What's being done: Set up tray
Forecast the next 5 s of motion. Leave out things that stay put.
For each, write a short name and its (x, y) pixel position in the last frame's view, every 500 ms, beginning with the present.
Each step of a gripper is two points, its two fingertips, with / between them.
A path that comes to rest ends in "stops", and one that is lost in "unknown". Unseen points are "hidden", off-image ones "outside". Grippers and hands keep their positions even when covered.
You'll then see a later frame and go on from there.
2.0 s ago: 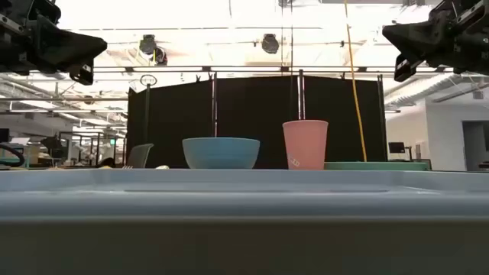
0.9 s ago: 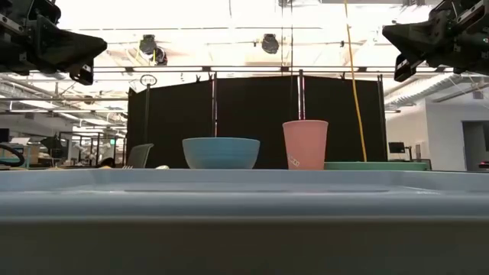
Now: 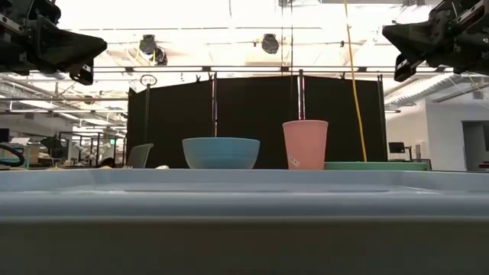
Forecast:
robot's right gripper: (386, 48)/(386, 48) (386, 48)/(386, 48) (386, 48)/(386, 48) (386, 48)/(386, 48) (386, 47)/(386, 47) (372, 49)/(372, 51) (366, 93)/(376, 93) (377, 136)/(397, 133) (384, 157)/(404, 154) (384, 174)/(403, 170) (393, 181)/(403, 178)

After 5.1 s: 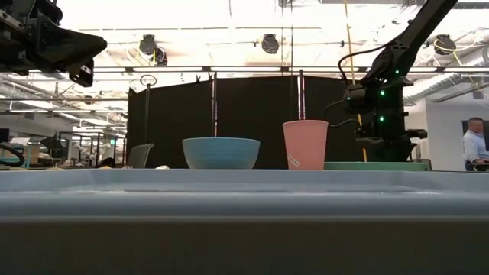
green plate: (374, 167) (359, 149) (344, 131) (329, 102) (318, 52) (338, 89) (358, 126) (375, 157) (378, 163) stops
robot's right gripper: (394, 180)/(402, 178) (394, 176)/(394, 176) (378, 134)/(378, 134) (367, 92)/(367, 92) (342, 38)/(342, 38) (338, 32)/(338, 32) (346, 98)/(346, 98) (358, 146)/(358, 146) (359, 153)/(357, 152) (351, 108)/(347, 111) (338, 45)/(338, 45)

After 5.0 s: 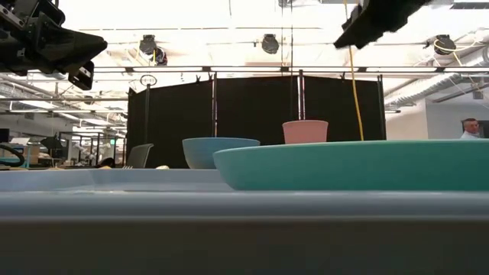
blue bowl: (221, 154) (221, 154) (221, 154) (221, 154) (221, 154) (221, 154) (221, 154) (221, 154) (218, 150) (213, 144) (217, 121)
robot's left gripper: (105, 43)/(102, 40) (105, 43)/(102, 40) (105, 43)/(102, 40) (105, 41)/(102, 38) (113, 30)/(110, 27) (172, 60)/(173, 58) (229, 100)/(224, 98) (227, 140)/(223, 142) (225, 159)/(220, 166) (223, 163)/(222, 163) (217, 124)/(217, 124)
robot's right gripper: (338, 45)/(338, 45) (337, 44)/(337, 44) (343, 45)/(343, 45) (369, 42)/(369, 42) (371, 47)/(371, 47) (371, 46)/(371, 46) (371, 50)/(371, 50) (371, 55)/(371, 55) stops

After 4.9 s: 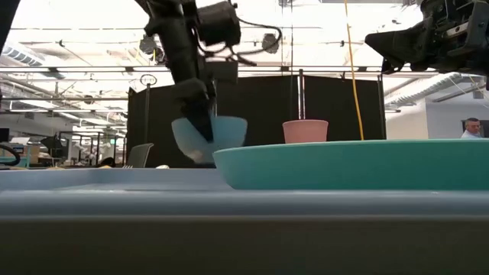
blue bowl: (209, 139) (248, 50) (302, 69) (348, 85) (376, 94) (389, 101) (402, 109) (410, 113) stops
robot's left gripper: (215, 139)/(214, 139) (255, 43)/(255, 42) (321, 64)/(321, 64) (353, 94)/(353, 94) (388, 123)/(389, 124) (391, 126)/(397, 127) (263, 18)/(240, 7) outside outside (311, 24)/(311, 24) outside
robot's right gripper: (370, 55)/(370, 55) (370, 55)/(370, 55) (367, 58)/(367, 58) (366, 58)/(366, 58) (366, 58)/(366, 58) (366, 59)/(366, 59) (366, 59)/(366, 59) (366, 62)/(366, 62) (366, 64)/(366, 64) stops

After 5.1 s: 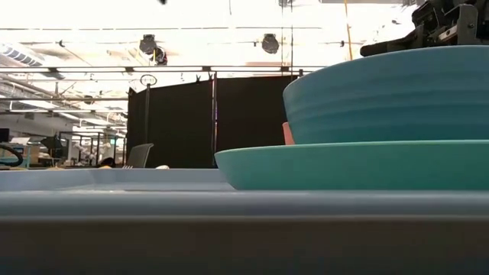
pink cup: (306, 145) (306, 145) (306, 145) (306, 145) (306, 145) (306, 145) (306, 145) (290, 121) (248, 62) (217, 72) (199, 100)
robot's left gripper: outside (123, 12)/(123, 12) (118, 51)/(117, 51) (119, 50)/(117, 49) (116, 56)/(114, 55) (115, 57)/(110, 54) (115, 57)/(110, 54) (115, 55)/(111, 52) (118, 45)/(114, 42) (121, 56)/(117, 53) (121, 55)/(117, 52)
robot's right gripper: (366, 67)/(366, 67) (366, 65)/(366, 65) (357, 64)/(357, 64) (306, 68)/(306, 68) (309, 96)/(299, 95) (320, 117)/(306, 116) (324, 162)/(312, 160) (305, 134)/(305, 134) (256, 60)/(256, 60) (219, 89)/(219, 89) (199, 112)/(199, 112)

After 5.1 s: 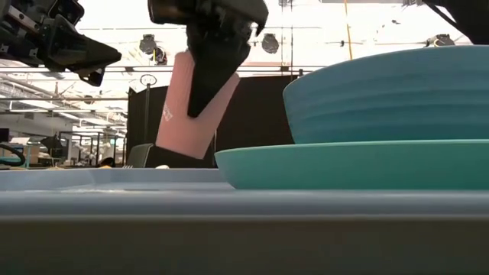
pink cup: (196, 105) (203, 111) (206, 125) (205, 134) stops
robot's left gripper: (121, 55)/(117, 52) (121, 55)/(117, 52) (121, 55)/(117, 52) (120, 55)/(116, 52) (118, 54)/(114, 51) (116, 56)/(112, 53) (115, 62)/(110, 58) (115, 62)/(110, 58) (117, 63)/(113, 60) (131, 85)/(133, 84) (152, 105)/(153, 105)
robot's right gripper: (194, 115)/(194, 115) (206, 122)/(206, 122) (205, 148)/(205, 148) (202, 149)/(201, 150) (188, 126)/(189, 131) (203, 14)/(201, 33) outside outside (390, 4)/(390, 4) (384, 33)/(384, 33) (378, 38)/(378, 38)

